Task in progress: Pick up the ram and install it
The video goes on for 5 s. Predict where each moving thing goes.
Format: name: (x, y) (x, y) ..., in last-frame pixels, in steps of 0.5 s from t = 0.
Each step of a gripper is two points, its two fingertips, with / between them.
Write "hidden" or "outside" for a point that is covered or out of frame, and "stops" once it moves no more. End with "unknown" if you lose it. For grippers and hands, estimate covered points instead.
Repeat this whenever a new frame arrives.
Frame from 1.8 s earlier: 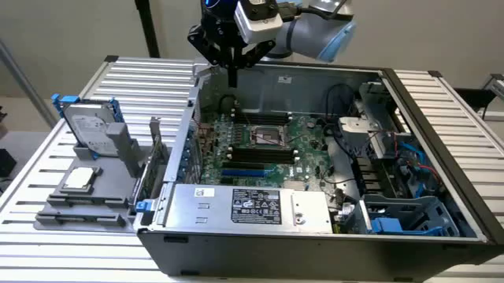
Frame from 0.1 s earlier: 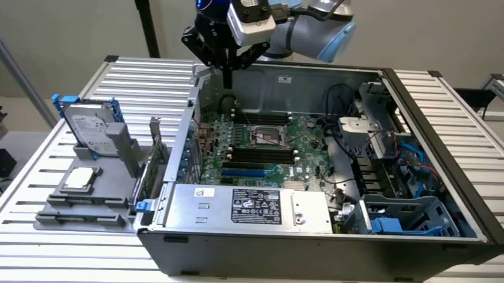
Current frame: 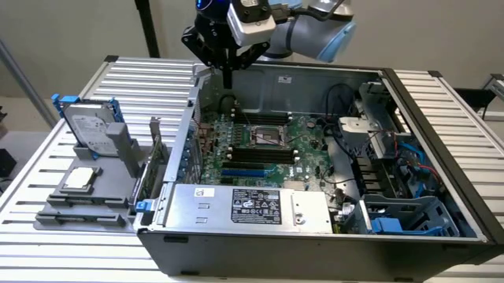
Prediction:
gripper: (227, 84)/(226, 84) (216, 88)/(216, 88) (204, 91)/(204, 91) (192, 94)/(191, 94) (178, 97)/(178, 97) (165, 100)/(165, 100) (152, 103)/(152, 103) (139, 106)/(139, 106) (126, 108)/(126, 108) (113, 111)/(112, 111) (100, 114)/(99, 114)

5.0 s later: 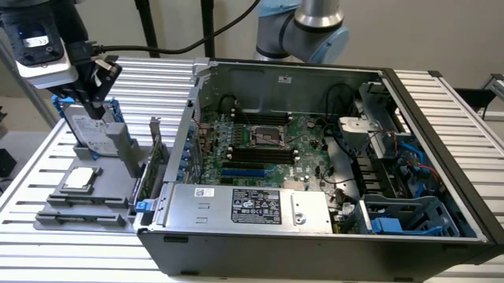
gripper: (100, 114)/(99, 114) (86, 117)/(86, 117) (75, 121)/(74, 121) (68, 130)/(68, 130) (62, 139)/(62, 139) (56, 148)/(56, 147) (51, 153)/(51, 153) (48, 157)/(47, 157) stops

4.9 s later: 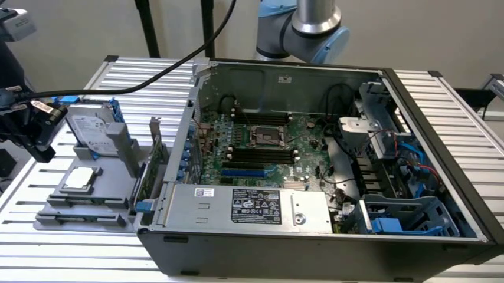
gripper: (48, 157)/(47, 157) (48, 157)/(47, 157) (48, 157)/(48, 157) (49, 158)/(49, 158) (50, 159)/(49, 159) (51, 160)/(50, 160) (52, 161)/(51, 161) (53, 162)/(52, 162) (54, 163)/(53, 164) stops

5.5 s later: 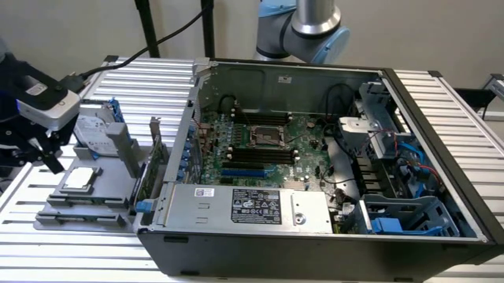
gripper: (57, 168)/(57, 168) (59, 170)/(58, 170) (60, 171)/(60, 171) (61, 173)/(61, 173) (62, 174)/(62, 175) (64, 176)/(63, 176) (64, 177)/(64, 177) (65, 178)/(64, 178) (64, 179)/(64, 180) (61, 183)/(61, 184) (59, 186)/(58, 187)

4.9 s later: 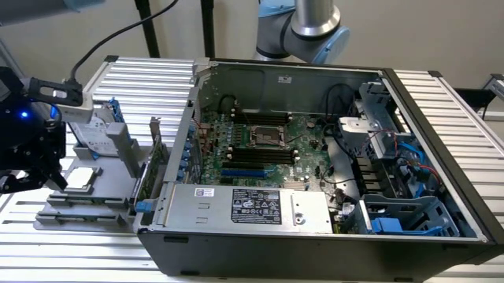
gripper: (59, 186)/(59, 186) (61, 184)/(55, 193) (66, 183)/(54, 200) (68, 186)/(57, 203) (70, 189)/(60, 206) (73, 192)/(63, 209) (75, 195)/(66, 212) (76, 197)/(68, 215) (78, 201)/(71, 218) (80, 203)/(73, 220) (82, 206)/(75, 223)

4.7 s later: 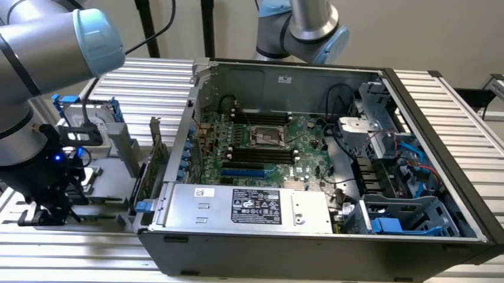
gripper: (81, 204)/(74, 221) (83, 207)/(76, 224) (84, 208)/(77, 225) (84, 209)/(77, 226) (86, 209)/(78, 226) (86, 212)/(80, 224) (86, 213)/(81, 224) (84, 217)/(83, 221) stops

